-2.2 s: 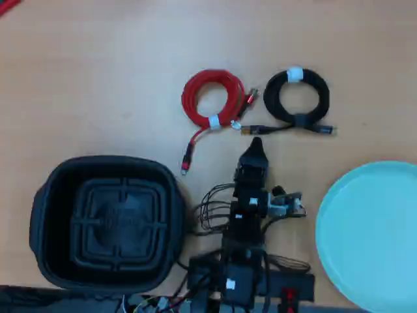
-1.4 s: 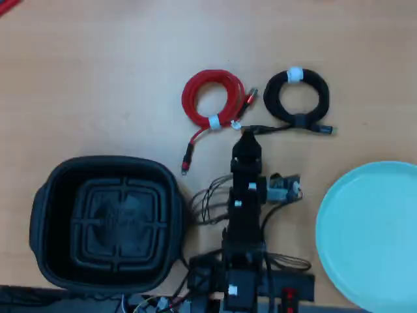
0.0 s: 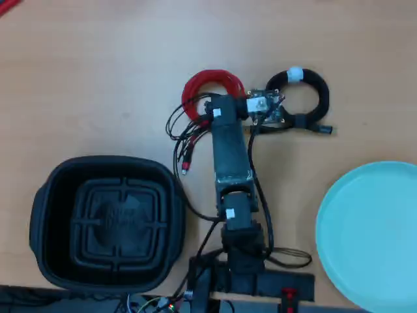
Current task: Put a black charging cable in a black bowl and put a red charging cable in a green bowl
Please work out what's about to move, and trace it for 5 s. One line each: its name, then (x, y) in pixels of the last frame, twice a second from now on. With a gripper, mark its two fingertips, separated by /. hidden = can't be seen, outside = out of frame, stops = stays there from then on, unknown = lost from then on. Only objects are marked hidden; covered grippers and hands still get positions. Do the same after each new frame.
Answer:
black robot gripper: (225, 108)/(229, 138) (217, 106)/(223, 135) (211, 104)/(217, 132) (212, 107)/(217, 127) (213, 109)/(216, 122) (209, 114)/(212, 125) (208, 118)/(211, 128) (208, 116)/(212, 131) (208, 111)/(214, 133) (217, 107)/(223, 134) (239, 108)/(241, 135)

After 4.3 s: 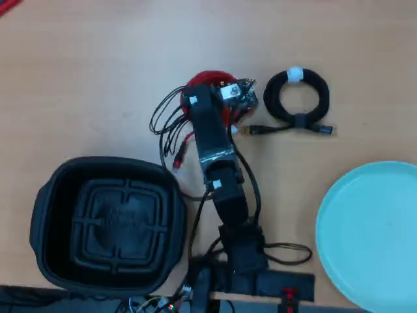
black coiled charging cable: (296, 102) (296, 102) (296, 102) (296, 102) (296, 102) (295, 103) (294, 104) (290, 109) (274, 102) (243, 96) (183, 130)
black robot gripper: (208, 107)/(216, 134) (230, 107)/(233, 134) (252, 108)/(251, 135) (274, 108)/(269, 136) (285, 109)/(277, 136) (291, 107)/(283, 134) (291, 109)/(284, 130) (287, 120)/(284, 131) (272, 119)/(271, 128) (244, 117)/(244, 126) (191, 148)/(196, 155)

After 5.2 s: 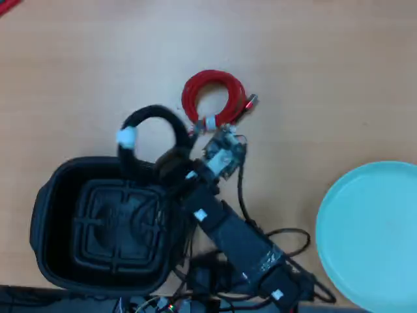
black coiled charging cable: (157, 147) (143, 171) (130, 195) (116, 219) (114, 221) (112, 224) stops
black robot gripper: (168, 163)/(175, 170) (154, 184)/(165, 191) (141, 206)/(155, 211) (127, 227)/(145, 231) (143, 185)/(159, 197) (159, 143)/(172, 162) (175, 100)/(186, 127) (195, 100)/(204, 132) (211, 101)/(219, 136) (213, 104)/(219, 133) (214, 107)/(218, 129)

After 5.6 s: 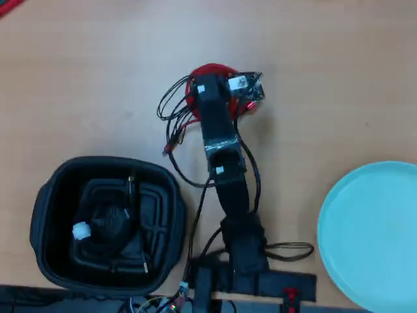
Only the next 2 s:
red coiled charging cable: (216, 96) (248, 85) (313, 89) (353, 138) (393, 186)
black robot gripper: (216, 112)/(218, 122) (244, 106)/(244, 116) (305, 107)/(301, 117) (343, 150)/(337, 157) (382, 193)/(374, 198)

